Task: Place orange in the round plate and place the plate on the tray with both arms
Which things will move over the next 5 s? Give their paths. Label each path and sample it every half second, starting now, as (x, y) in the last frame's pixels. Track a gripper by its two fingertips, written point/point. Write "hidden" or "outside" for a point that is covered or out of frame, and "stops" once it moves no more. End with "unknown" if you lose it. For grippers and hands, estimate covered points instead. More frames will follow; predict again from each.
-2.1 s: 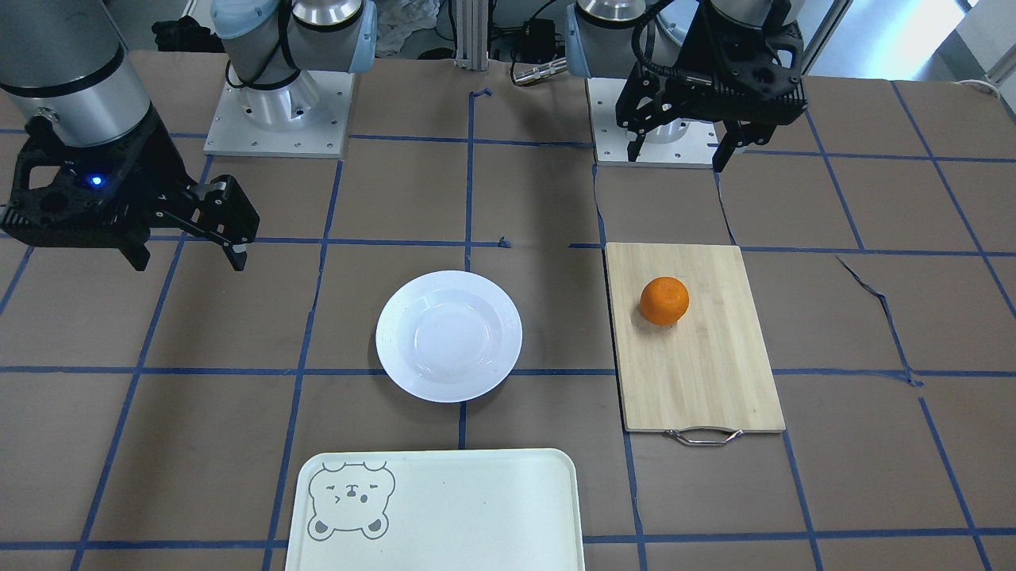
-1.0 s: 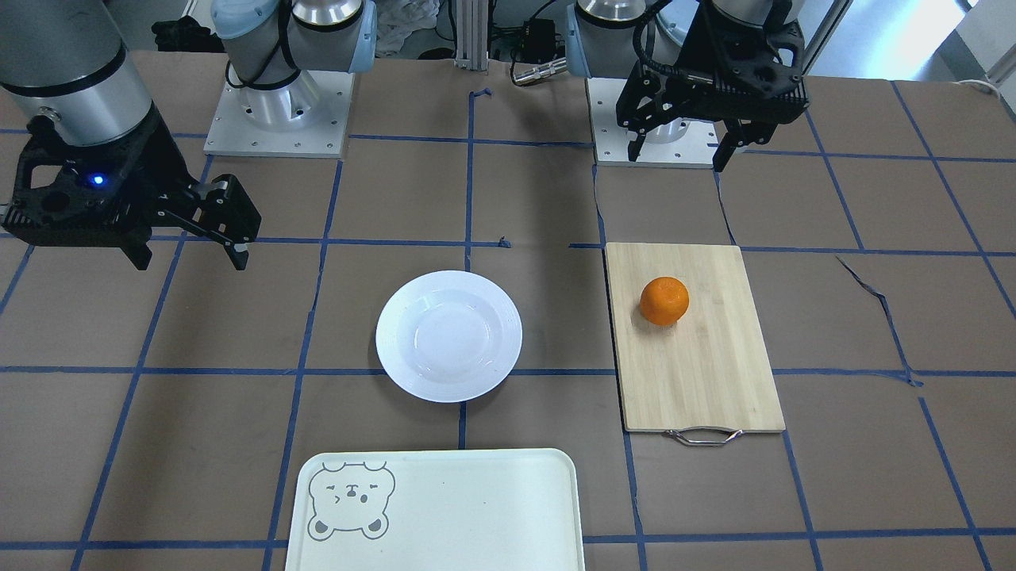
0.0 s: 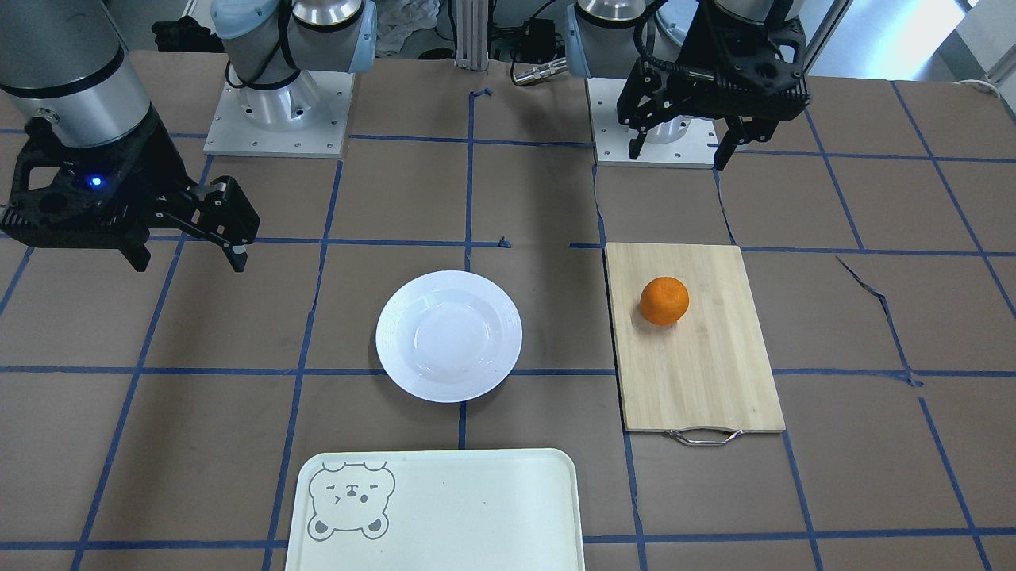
orange: (664, 300) (664, 300) (664, 300) (664, 300) (664, 300) (664, 300) (626, 304) (546, 311) (482, 322) (461, 339) (458, 340)
robot's left gripper: (715, 161)/(637, 153) (714, 163)/(636, 155) (707, 198)/(636, 194) (707, 266)/(647, 269) (703, 288)/(648, 293) (691, 296)/(639, 299) (677, 304)/(637, 307) (592, 307)/(551, 317) (490, 316)/(450, 327) (485, 323)/(432, 337) (563, 310)/(502, 325)
robot's right gripper: (238, 265)/(149, 265) (239, 265)/(151, 264) (239, 265)/(151, 264) (240, 265)/(151, 264) (241, 265)/(152, 264) (240, 265)/(151, 264) (239, 265)/(150, 265) (240, 265)/(151, 265) (240, 264)/(151, 264) (237, 266)/(147, 266) (253, 278)/(168, 280)

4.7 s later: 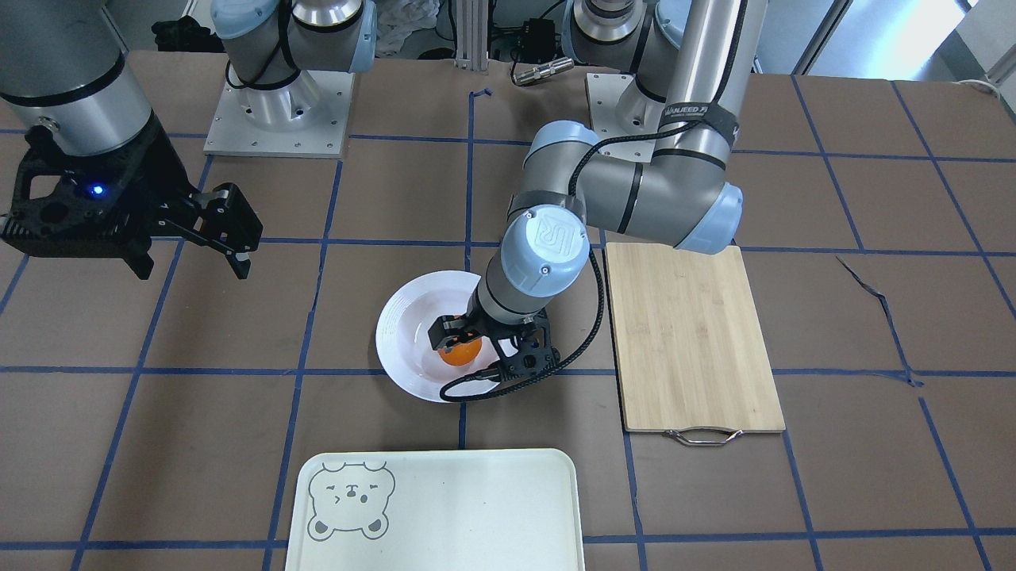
round white plate: (449, 335) (449, 335) (449, 335) (449, 335) (449, 335) (449, 335) (449, 335) (449, 335) (449, 335) (461, 335) (462, 351)
robot's left gripper: (503, 326)/(447, 340) (625, 285)/(558, 298) (697, 188)/(620, 197) (700, 176)/(620, 181) (704, 195)/(622, 197) (703, 199)/(621, 200) (703, 193)/(621, 194) stops
robot's right gripper: (242, 271)/(153, 271) (254, 280)/(168, 282) (292, 274)/(218, 276) (364, 286)/(306, 293) (400, 293)/(352, 304) (405, 317)/(361, 323) (418, 320)/(378, 324) (422, 321)/(382, 327) (425, 329)/(389, 335) (424, 329)/(410, 331) (426, 326)/(422, 326)

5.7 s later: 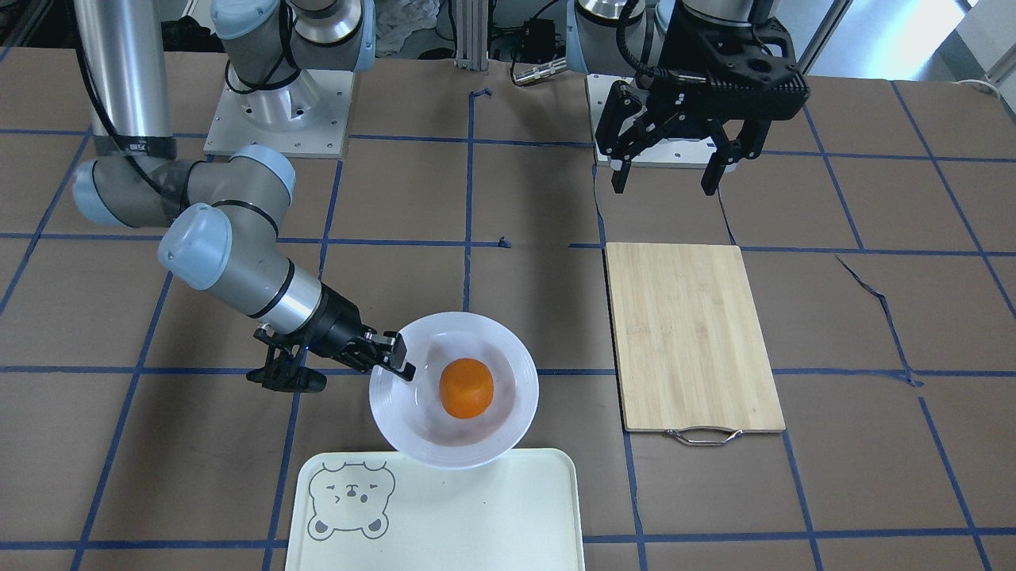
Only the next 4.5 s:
orange: (467, 389) (457, 444) (448, 499) (439, 555) stops
round white plate: (454, 389) (446, 439) (438, 490) (430, 540) stops
robot's right gripper: (411, 376)/(407, 376) (400, 480)/(397, 479) (386, 511)/(383, 509) (368, 531)/(344, 517) (315, 531)/(265, 508) (268, 417)/(199, 408) (254, 291)/(174, 294) (265, 235)/(180, 240) (260, 240)/(174, 244) (255, 245)/(166, 250)

